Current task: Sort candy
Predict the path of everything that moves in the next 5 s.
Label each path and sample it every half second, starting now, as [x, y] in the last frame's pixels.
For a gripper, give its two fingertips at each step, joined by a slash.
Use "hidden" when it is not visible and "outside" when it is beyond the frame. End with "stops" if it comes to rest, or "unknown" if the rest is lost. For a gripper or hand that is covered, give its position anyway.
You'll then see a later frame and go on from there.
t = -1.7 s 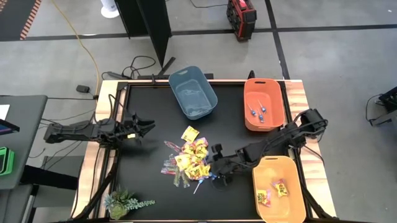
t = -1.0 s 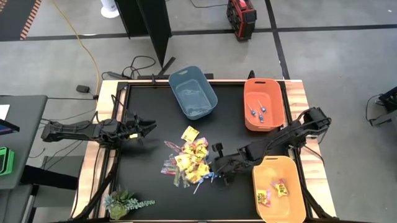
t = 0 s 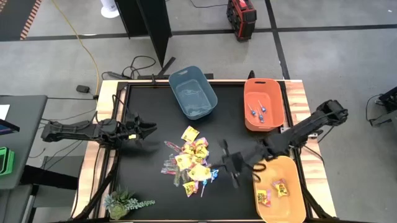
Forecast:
yellow candy packet: [200, 173] [236, 173] [272, 173] [272, 178] [272, 178] hidden hidden hidden [272, 178] stops
red candy stick in clear wrapper: [173, 147] [173, 147] [173, 147] [173, 147] [173, 147] [174, 147] [175, 147] [177, 143] [186, 123] [187, 98] [191, 99]
robot's left gripper: [157, 125]/[157, 128] [161, 133]/[162, 136] [165, 141]/[164, 146] [167, 140]/[167, 149] [170, 137]/[170, 146] [173, 140]/[172, 148] [171, 146]/[171, 146] [170, 138]/[170, 138] [185, 117]/[185, 117] [186, 99]/[186, 99] [186, 91]/[190, 94]
robot's right gripper: [210, 170]/[210, 170] [253, 179]/[253, 179] [279, 172]/[279, 172] [277, 175]/[281, 165] [270, 174]/[273, 162] [263, 173]/[266, 161] [261, 172]/[264, 160] [260, 171]/[263, 159] [251, 168]/[254, 156] [246, 164]/[249, 152] [245, 163]/[248, 151]

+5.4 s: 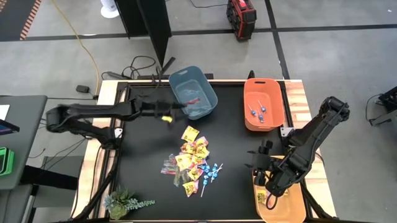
green candy stick in clear wrapper: [177, 177] [177, 177] [177, 177] [177, 177] [178, 175] [178, 172] [179, 169] [178, 158] [180, 113] [178, 94] [186, 99]
robot's left gripper: [188, 107]/[189, 116] [168, 149]/[168, 157] [174, 173]/[174, 181] [177, 171]/[179, 178] [178, 170]/[180, 177] [178, 171]/[179, 174] [178, 173]/[178, 173] [177, 164]/[177, 164] [181, 109]/[181, 109] [177, 88]/[177, 88] [183, 90]/[187, 92]
robot's right gripper: [245, 165]/[247, 152] [244, 165]/[247, 153] [244, 164]/[246, 152] [243, 164]/[246, 151] [243, 164]/[246, 152] [243, 164]/[246, 152] [243, 164]/[245, 152] [243, 164]/[245, 152] [243, 164]/[245, 152] [241, 161]/[244, 149] [237, 160]/[239, 148]

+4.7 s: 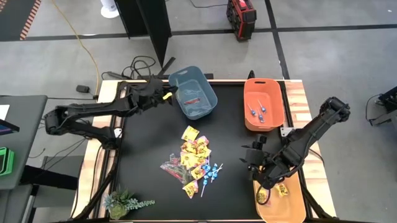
green candy stick in clear wrapper: [177, 89] [190, 103] stops
red candy stick in clear wrapper: [177, 162] [177, 162] [177, 162] [177, 162] hidden hidden [179, 156] [182, 138] [187, 110] [189, 95] [192, 103]
robot's left gripper: [177, 87]/[179, 88] [187, 95]/[190, 100] [177, 143]/[176, 150] [174, 159]/[174, 166] [177, 155]/[177, 164] [176, 159]/[177, 163] [177, 158]/[177, 159] [177, 156]/[177, 156] [183, 115]/[183, 115] [186, 89]/[187, 89] [191, 98]/[194, 104]

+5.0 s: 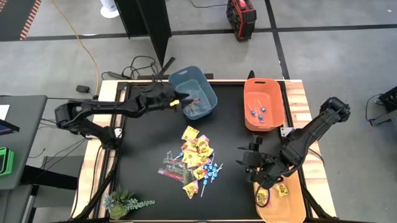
robot's left gripper: [190, 96]/[194, 101] [179, 137]/[180, 144] [178, 152]/[179, 158] [180, 152]/[181, 158] [180, 152]/[182, 158] [181, 148]/[183, 154] [176, 140]/[178, 146] stops
robot's right gripper: [236, 162]/[238, 149] [236, 164]/[238, 151] [235, 161]/[237, 149] [235, 162]/[237, 149] [235, 162]/[237, 149] [220, 178]/[218, 165] [216, 178]/[215, 170] [220, 174]/[219, 167] [220, 174]/[220, 168] [219, 173]/[219, 169] [217, 173]/[217, 170]

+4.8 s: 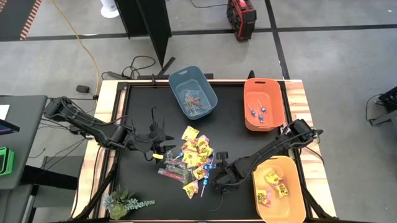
blue lollipop: [210, 168] [210, 168] [210, 168] [211, 167] [211, 167] [212, 165] [216, 157] [210, 153] [220, 130] [249, 106] [261, 101]
robot's right gripper: [217, 174]/[216, 170] [218, 174]/[218, 171] [219, 173]/[219, 171] [220, 171]/[220, 171] [219, 170]/[219, 170] [221, 167]/[221, 167] [229, 158]/[229, 158] [217, 157]/[217, 157] [220, 133]/[220, 133] [261, 109]/[261, 109] [265, 111]/[265, 111]

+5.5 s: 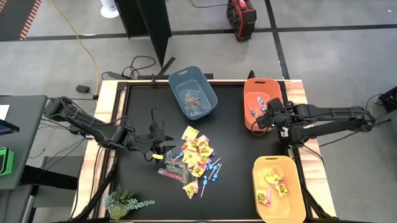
blue lollipop: [261, 102] [257, 110] stops
yellow candy packet: [202, 160] [202, 160] [202, 160] [202, 160] [202, 160] [201, 160] [200, 160] [200, 160] [244, 170] [269, 185] [264, 188]
robot's right gripper: [266, 110]/[266, 110] [265, 110]/[269, 108] [239, 124]/[244, 117] [223, 157]/[225, 148] [204, 162]/[205, 154] [204, 162]/[204, 155] [206, 159]/[206, 159] [201, 165]/[201, 165] [243, 169]/[243, 169] [271, 177]/[272, 176] [260, 180]/[266, 169]

